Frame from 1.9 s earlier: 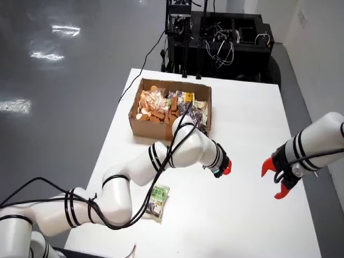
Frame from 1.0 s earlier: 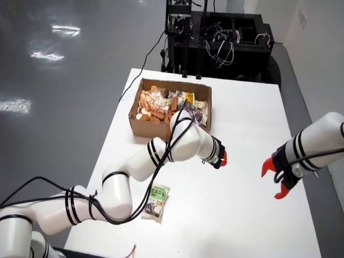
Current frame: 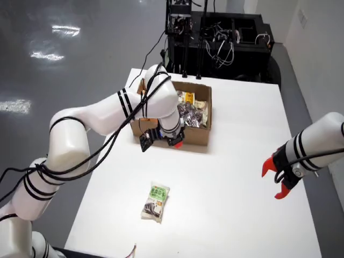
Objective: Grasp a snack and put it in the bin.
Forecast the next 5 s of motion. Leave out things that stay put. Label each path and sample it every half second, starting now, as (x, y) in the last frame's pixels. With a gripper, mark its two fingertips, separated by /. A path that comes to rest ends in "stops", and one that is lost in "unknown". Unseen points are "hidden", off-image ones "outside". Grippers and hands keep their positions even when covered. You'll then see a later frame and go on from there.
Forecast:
left gripper: (179, 148)/(170, 136) (189, 166)/(180, 152) (165, 175)/(157, 160) (162, 184)/(152, 168) (160, 191)/(147, 174) (158, 195)/(145, 179) (156, 200)/(143, 183) (154, 204)/(141, 187) (160, 206)/(147, 190) (161, 211)/(150, 196) (163, 206)/(155, 194)

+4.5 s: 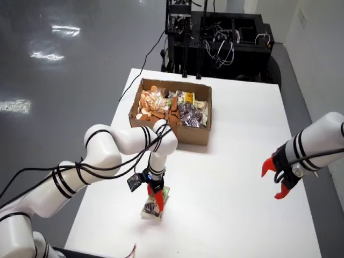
green and white snack packet: (155, 203) (157, 199) (159, 195) (161, 185) (161, 164) (154, 145) (158, 124) (161, 108) (169, 89) (179, 80) (181, 98)
left gripper: (161, 211)/(150, 196) (163, 206)/(155, 194) (165, 201)/(159, 192) (167, 189)/(163, 182) (165, 168)/(162, 162) (158, 148)/(155, 142) (162, 129)/(158, 124) (164, 110)/(161, 105) (171, 88)/(168, 84) (182, 76)/(178, 73) (184, 77)/(175, 73)

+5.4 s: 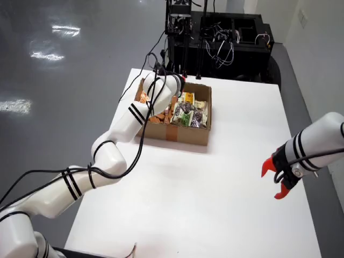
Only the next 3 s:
left gripper: (185, 78)/(173, 72) (200, 104)/(191, 96) (210, 131)/(203, 121) (216, 153)/(212, 144) (224, 163)/(220, 154) (227, 167)/(223, 158) (230, 172)/(226, 162)

